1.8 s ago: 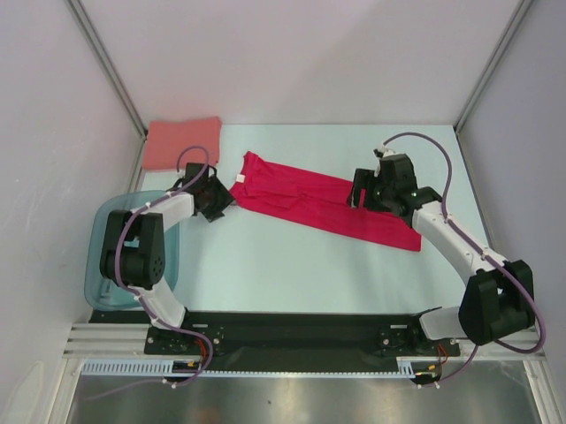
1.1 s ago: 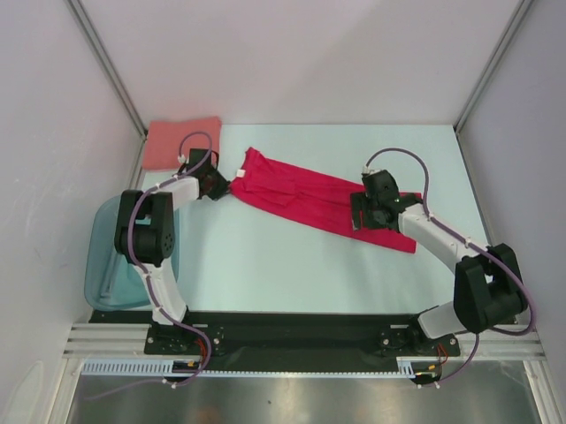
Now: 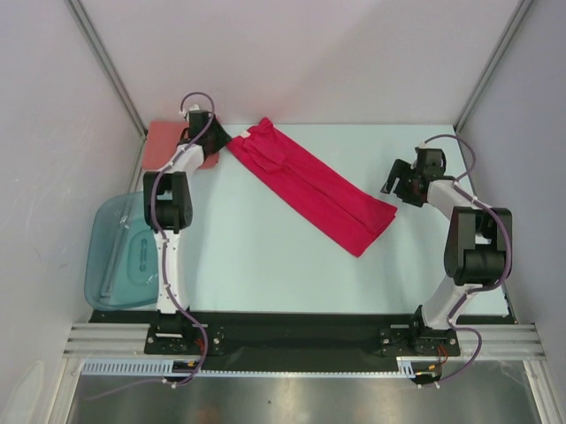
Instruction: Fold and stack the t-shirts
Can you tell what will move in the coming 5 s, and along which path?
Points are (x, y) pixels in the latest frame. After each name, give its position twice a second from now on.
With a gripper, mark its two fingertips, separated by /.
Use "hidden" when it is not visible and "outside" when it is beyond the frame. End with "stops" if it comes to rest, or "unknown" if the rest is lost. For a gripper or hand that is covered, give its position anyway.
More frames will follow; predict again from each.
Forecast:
crimson t-shirt: (310, 185) (310, 185) (310, 185) (310, 185) (310, 185) (310, 185) (303, 201) (297, 215) (291, 223) stops
robot's left gripper: (222, 145)/(231, 138) (237, 171)/(249, 162) (317, 247)/(330, 239) (342, 259)/(352, 250) (354, 259)/(360, 252) (358, 256)/(360, 254) (339, 267)/(339, 267) (292, 302)/(292, 302) (262, 317)/(272, 314) (251, 265)/(271, 261) (229, 197)/(245, 188)
robot's right gripper: (383, 191)/(403, 199) (382, 198)/(403, 210) (373, 193)/(396, 203) (388, 204)/(412, 215) (389, 205)/(413, 216) (390, 205)/(414, 216) (384, 214)/(408, 224) (347, 252)/(370, 255) (331, 246)/(353, 247) (315, 201)/(335, 203) (301, 164)/(311, 167)

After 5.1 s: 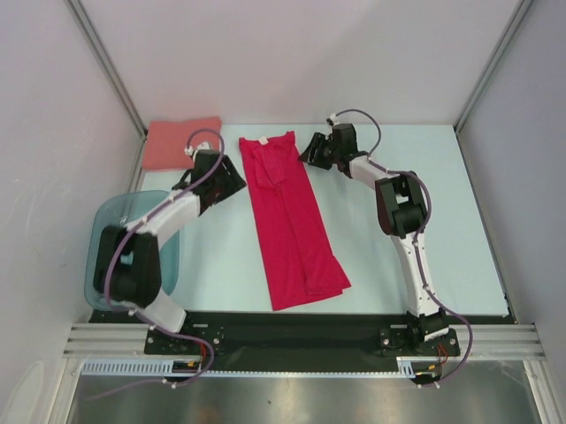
crimson t-shirt: (290, 223) (290, 223) (290, 223) (294, 217) (301, 209) (301, 209) (301, 209) (301, 209) (301, 209) (301, 208) (300, 199)
robot's left gripper: (228, 192)/(243, 182) (237, 160)/(247, 153) (238, 172)/(246, 165) (239, 165)/(248, 158) (250, 171)/(259, 164) (261, 241)/(274, 237) (257, 275)/(271, 272) (260, 275)/(273, 272) (266, 277)/(274, 275) (270, 281)/(270, 281) (273, 224)/(273, 224)
robot's right gripper: (300, 160)/(309, 163) (297, 151)/(301, 153) (294, 152)/(295, 152) (307, 148)/(307, 148) (329, 143)/(331, 145) (354, 181)/(370, 191) (344, 257)/(359, 263) (329, 277)/(342, 280) (329, 279)/(335, 282) (336, 284)/(336, 284) (330, 235)/(330, 235)

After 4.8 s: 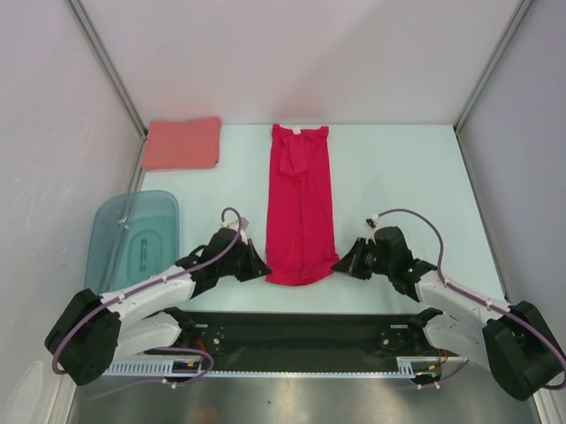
crimson t-shirt: (301, 207) (300, 187) (300, 177) (300, 176) (300, 175) (300, 175) (300, 174) (300, 174) (300, 174) (300, 185) (303, 208)
robot's left gripper: (270, 269)/(270, 269) (272, 193)/(272, 193) (271, 180)/(271, 180) (265, 177)/(272, 172) (270, 179)/(278, 175) (290, 180)/(297, 176) (270, 183)/(280, 176) (256, 219)/(269, 213) (266, 216)/(274, 213) (268, 217)/(268, 217) (268, 253)/(268, 253)
robot's right gripper: (333, 267)/(333, 267) (326, 199)/(326, 199) (325, 179)/(325, 179) (324, 174)/(327, 177) (327, 180)/(334, 183) (317, 182)/(317, 182) (343, 172)/(348, 176) (333, 216)/(343, 221) (328, 217)/(333, 219) (337, 223)/(337, 223) (341, 260)/(341, 260)

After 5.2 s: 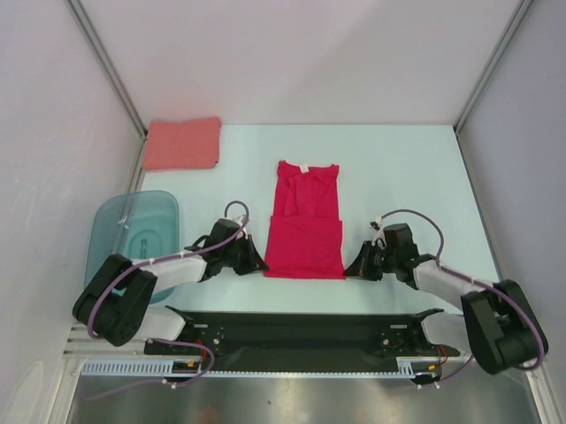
crimson t-shirt: (306, 223) (309, 229) (309, 229) (310, 230) (309, 237) (306, 237) (305, 216) (304, 209) (304, 204) stops
robot's left gripper: (267, 267)/(267, 267) (259, 275)/(269, 272) (275, 282)/(284, 279) (283, 283)/(283, 283) (276, 292)/(276, 292) (274, 283)/(274, 283) (273, 205)/(273, 205) (273, 187)/(273, 187) (276, 181)/(276, 181) (255, 178)/(263, 172) (296, 185)/(301, 183)
robot's right gripper: (345, 273)/(345, 273) (346, 279)/(350, 281) (344, 280)/(351, 283) (348, 283)/(348, 283) (351, 293)/(351, 293) (350, 281)/(350, 281) (347, 204)/(347, 204) (340, 186)/(340, 186) (342, 181)/(342, 181) (352, 170)/(361, 176) (321, 181)/(322, 182)

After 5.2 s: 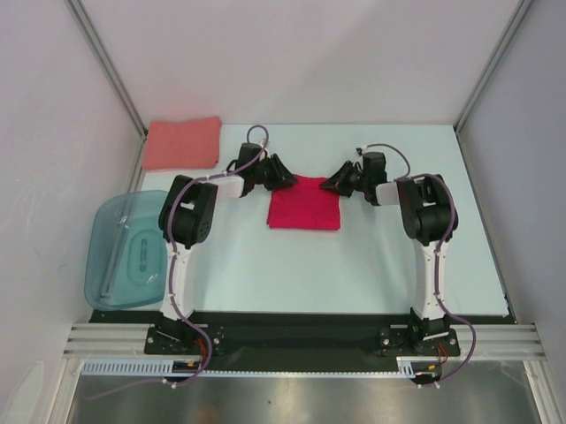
robot's left gripper: (292, 184)/(297, 180) (279, 169)/(284, 164) (281, 168)/(288, 164) (284, 208)/(291, 204) (313, 210)/(319, 207) (309, 205)/(316, 201) (285, 181)/(290, 176) (261, 175)/(270, 167) (236, 195)/(250, 184) (205, 214)/(220, 199) (202, 224)/(217, 208)
robot's right gripper: (322, 185)/(322, 186) (339, 171)/(339, 172) (338, 160)/(341, 163) (324, 218)/(325, 219) (332, 205)/(332, 205) (322, 169)/(322, 170) (326, 173)/(328, 176) (340, 159)/(352, 165) (298, 229)/(321, 207) (287, 245)/(288, 230) (280, 229)/(280, 220)

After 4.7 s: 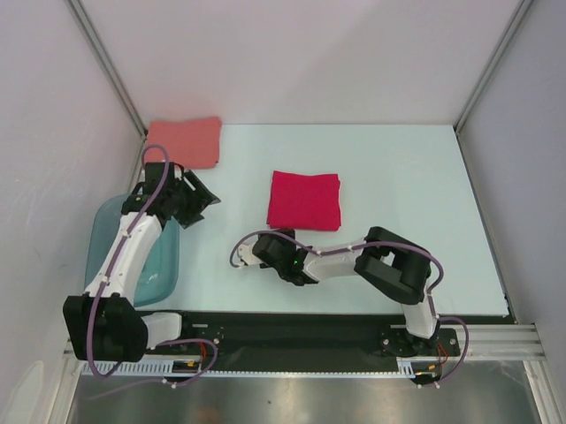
crimson t-shirt: (304, 201) (304, 201) (304, 201) (304, 201) (304, 201) (303, 201) (280, 195) (218, 167) (205, 149) (205, 126) (210, 129)
robot's left gripper: (202, 216)/(218, 201) (202, 223)/(219, 204) (220, 215)/(233, 195) (258, 206)/(270, 187) (274, 207)/(286, 188) (282, 197)/(285, 190) (261, 185)/(261, 185) (210, 145)/(210, 145) (194, 121)/(194, 121) (197, 104)/(197, 104) (199, 110)/(199, 110)
robot's right gripper: (285, 244)/(285, 229) (281, 225)/(281, 222) (281, 220)/(281, 220) (285, 212)/(285, 212) (292, 206)/(292, 206) (292, 204)/(292, 204) (308, 219)/(323, 205) (323, 233)/(340, 220) stops

